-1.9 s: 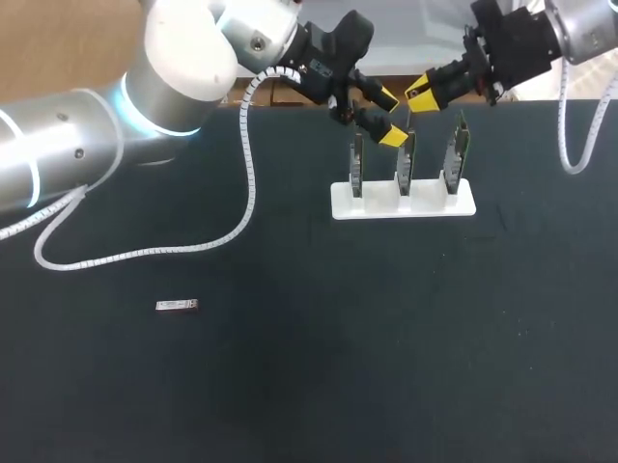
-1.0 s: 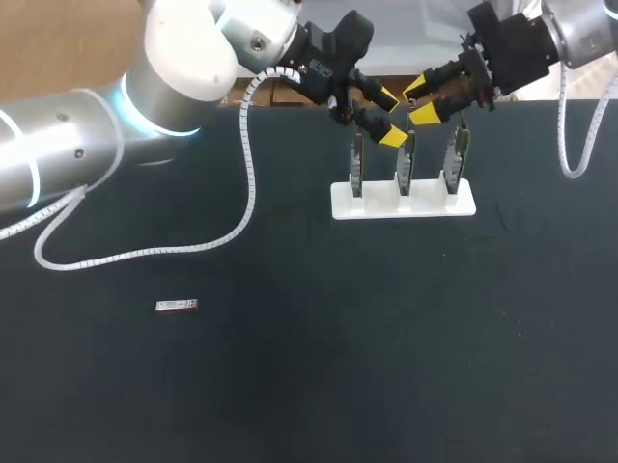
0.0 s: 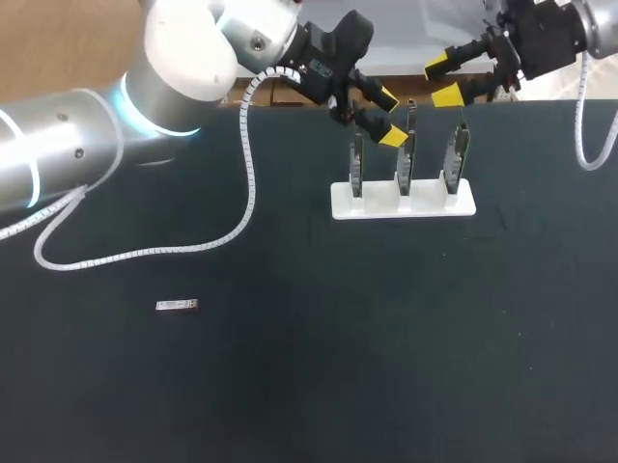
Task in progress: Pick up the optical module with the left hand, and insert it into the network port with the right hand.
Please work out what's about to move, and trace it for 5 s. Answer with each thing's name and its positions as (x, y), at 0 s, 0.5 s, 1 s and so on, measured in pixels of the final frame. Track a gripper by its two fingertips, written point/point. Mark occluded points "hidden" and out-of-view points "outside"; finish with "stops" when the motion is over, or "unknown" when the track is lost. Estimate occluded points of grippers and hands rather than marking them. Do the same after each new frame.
small silver optical module: (410, 120) (410, 120) (410, 120) (410, 122) (410, 127) (409, 131) stops
robot's right gripper: (433, 99)/(425, 74) (415, 84)/(415, 82) (409, 89)/(408, 88) (410, 95)/(410, 94) (407, 104)/(407, 104) (407, 112)/(407, 112) (405, 117)/(405, 116) (406, 119)/(406, 119) (405, 120)/(405, 120) (443, 80)/(443, 80) (492, 90)/(491, 90)

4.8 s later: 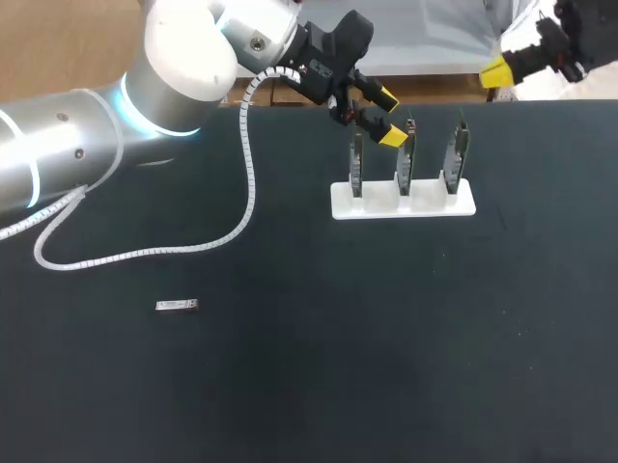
robot's left gripper: (394, 108)/(401, 139) (394, 108)/(401, 139) (394, 108)/(401, 139) (394, 108)/(401, 139) (394, 108)/(401, 139) (394, 107)/(401, 139) (367, 33)/(372, 77) (237, 79)/(248, 123) (123, 168)/(138, 217) (134, 167)/(148, 222) (169, 205)/(173, 257)
robot's right gripper: (481, 80)/(481, 80) (496, 96)/(496, 96) (485, 106)/(485, 105) (485, 105)/(485, 105) (487, 113)/(480, 102) (494, 122)/(473, 93) stops

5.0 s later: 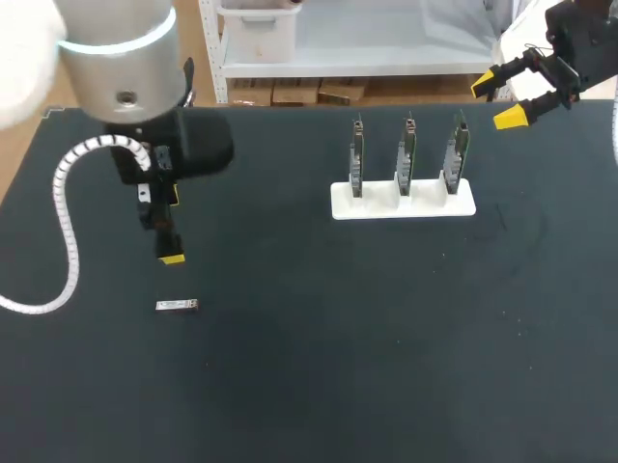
robot's left gripper: (169, 205)/(173, 257) (173, 238)/(176, 292) (159, 261)/(159, 314) (163, 271)/(160, 322) (166, 279)/(165, 330) (160, 285)/(159, 335) (163, 288)/(163, 338) (159, 291)/(159, 340) (159, 290)/(158, 339) (162, 289)/(164, 336) (164, 287)/(163, 334)

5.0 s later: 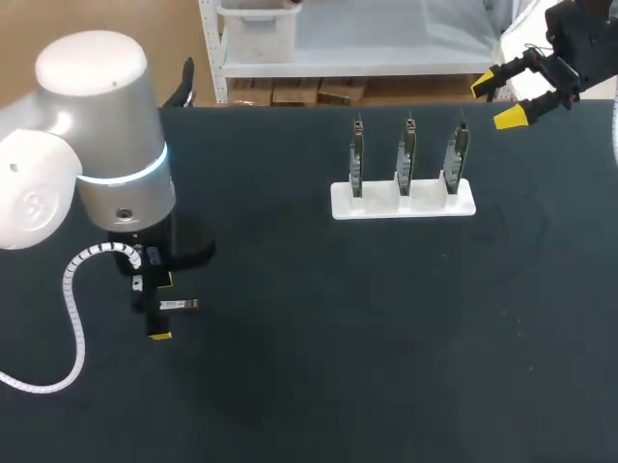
small silver optical module: (177, 305) (177, 308) (178, 310) (181, 305) (191, 267) (202, 229) (221, 186) (274, 123) (323, 62) (320, 70) (359, 44)
robot's left gripper: (164, 287)/(163, 334) (165, 291)/(163, 338) (169, 300)/(168, 337) (168, 315)/(168, 322) (182, 288)/(183, 294) (210, 210)/(210, 216) (204, 207)/(204, 213) (248, 152)/(248, 159) (321, 72)/(321, 78) (317, 81)/(317, 87) (358, 57)/(359, 63)

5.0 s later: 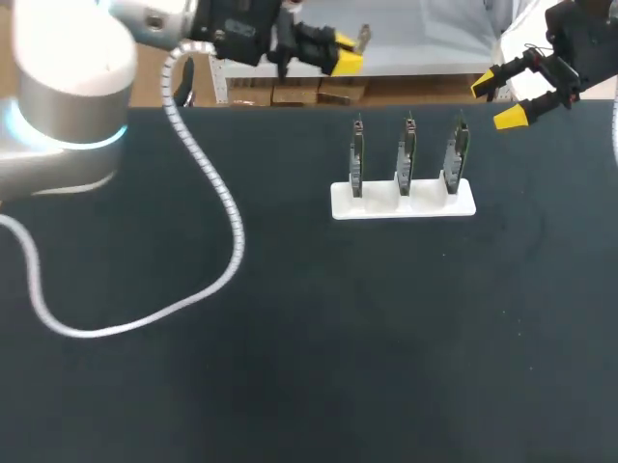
small silver optical module: (359, 44) (414, 46) (441, 47) (451, 52) (462, 60) (471, 69) (476, 73) (475, 81) (473, 89) stops
robot's left gripper: (358, 57)/(359, 63) (416, 51)/(417, 56) (443, 60)/(444, 65) (450, 57)/(451, 62) (461, 75)/(463, 80) (470, 79)/(472, 84) (476, 84)/(478, 88) (474, 93)/(476, 97) (471, 102)/(473, 106) stops

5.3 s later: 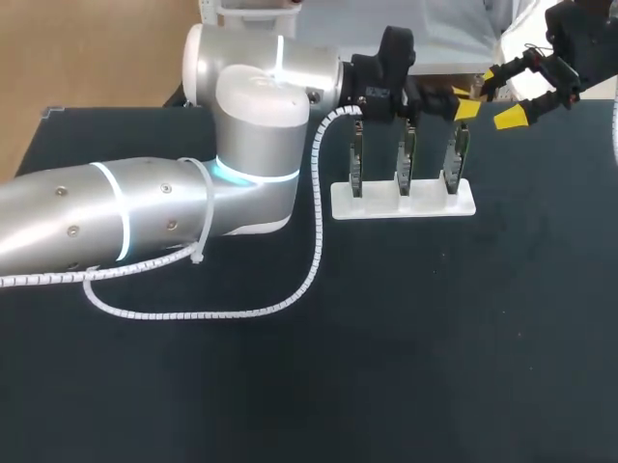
robot's right gripper: (494, 122)/(473, 93) (494, 122)/(473, 93) (494, 122)/(473, 93) (494, 122)/(473, 93) (494, 122)/(473, 93) (494, 122)/(473, 93) (496, 121)/(476, 91) (514, 88)/(497, 57) (497, 100)/(478, 66) (484, 101)/(469, 68) (487, 104)/(473, 73)

